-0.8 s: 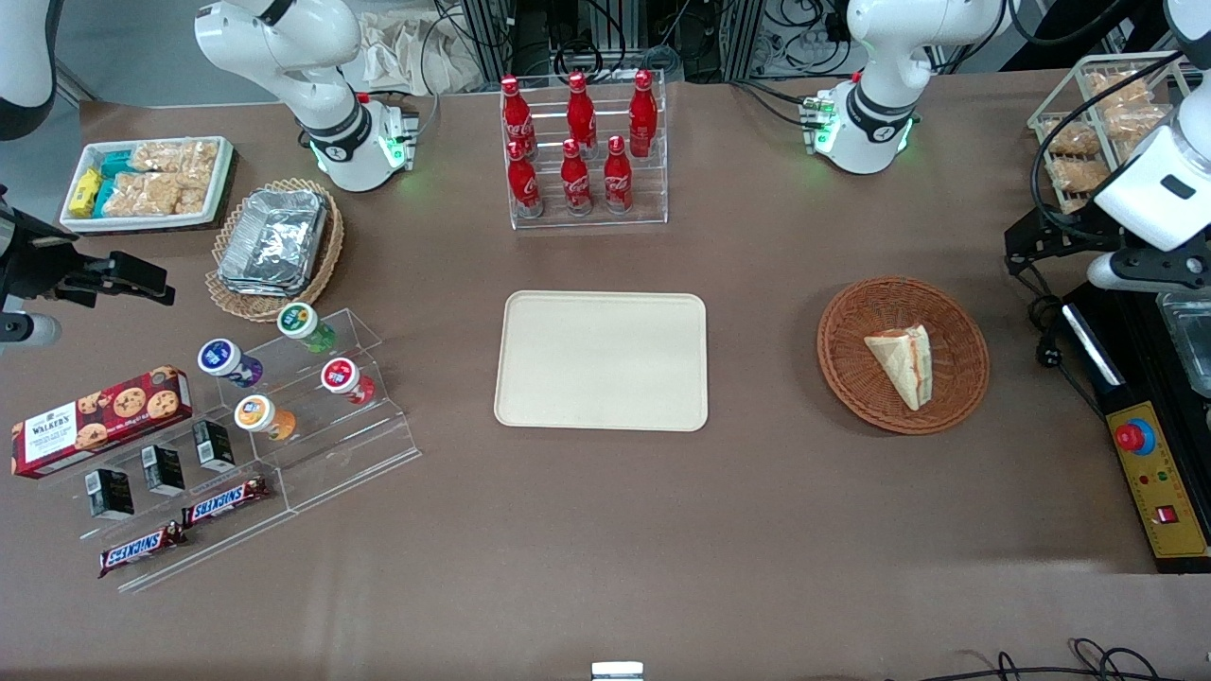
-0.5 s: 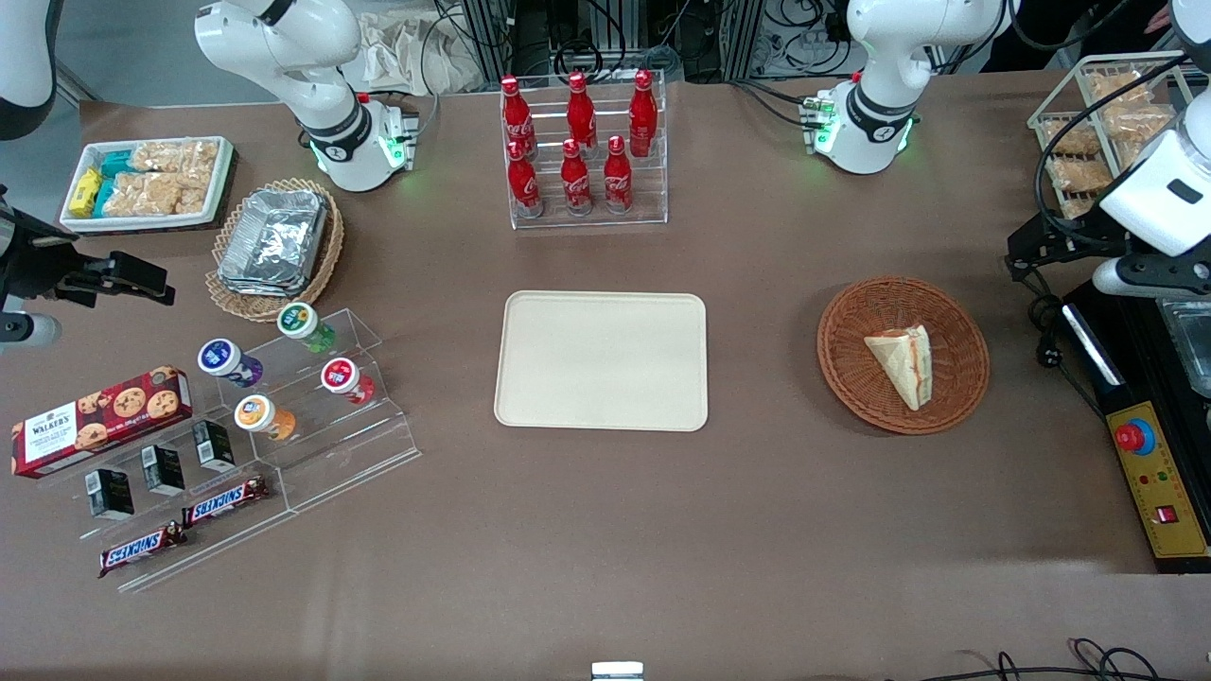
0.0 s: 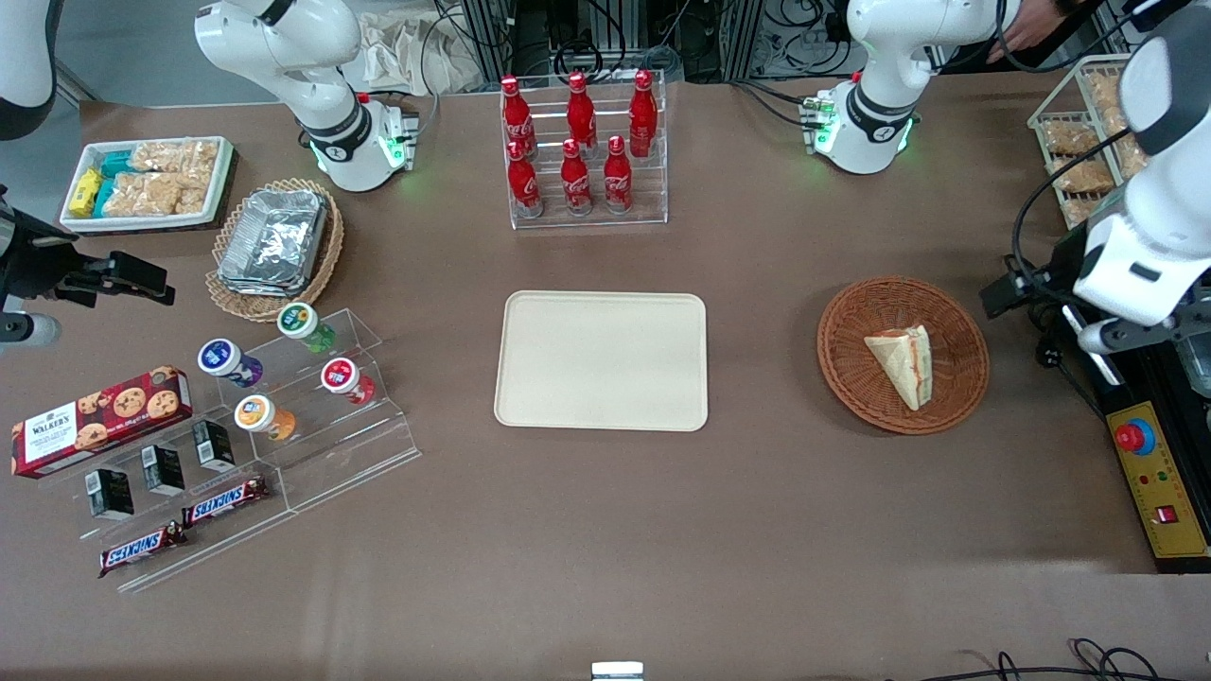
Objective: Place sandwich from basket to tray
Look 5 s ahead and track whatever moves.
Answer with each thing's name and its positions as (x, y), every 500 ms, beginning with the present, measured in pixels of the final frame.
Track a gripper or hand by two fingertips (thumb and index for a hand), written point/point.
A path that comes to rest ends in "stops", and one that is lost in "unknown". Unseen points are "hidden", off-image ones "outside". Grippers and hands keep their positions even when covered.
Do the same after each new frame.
triangular wrapped sandwich: (904, 363) (904, 363) (904, 363) (904, 363) (904, 363) (903, 368) (916, 347) (877, 325) (740, 326) (679, 351) (674, 362)
person's hand: (1001, 42)/(990, 59) outside outside (636, 28)/(643, 44) (454, 26)/(460, 38) outside (227, 85)/(240, 96) outside outside outside outside
gripper: (991, 311)/(1062, 295) (936, 358)/(988, 331) (905, 362)/(950, 335) (901, 360)/(944, 332) (887, 376)/(928, 350) (890, 373)/(915, 358) (915, 354)/(927, 347) (885, 307)/(899, 302) (733, 295)/(746, 294) (666, 335)/(678, 336) (674, 358)/(684, 359)

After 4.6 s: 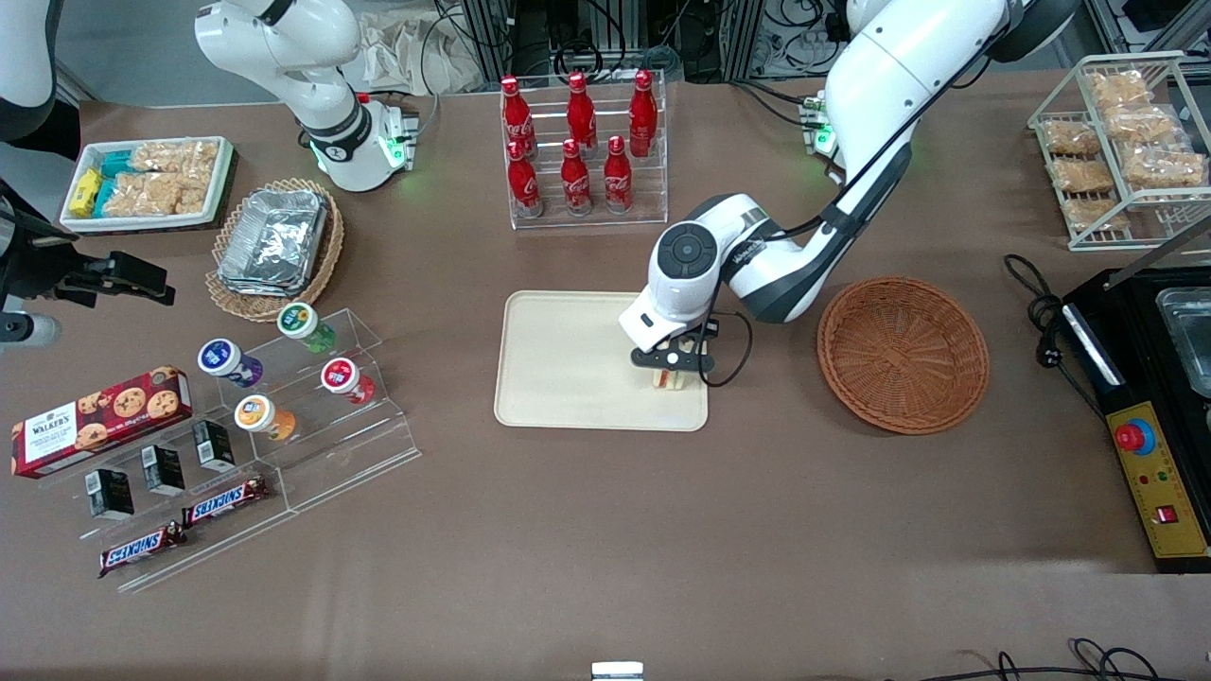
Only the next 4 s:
gripper: (667, 341)/(678, 342) (676, 361)/(690, 362) (658, 363)/(707, 364) (672, 371)/(726, 357) (804, 356)/(868, 335) (1004, 311)/(1084, 299) (1074, 291)/(1158, 279) (1101, 286)/(1189, 280) (1077, 286)/(1165, 285)

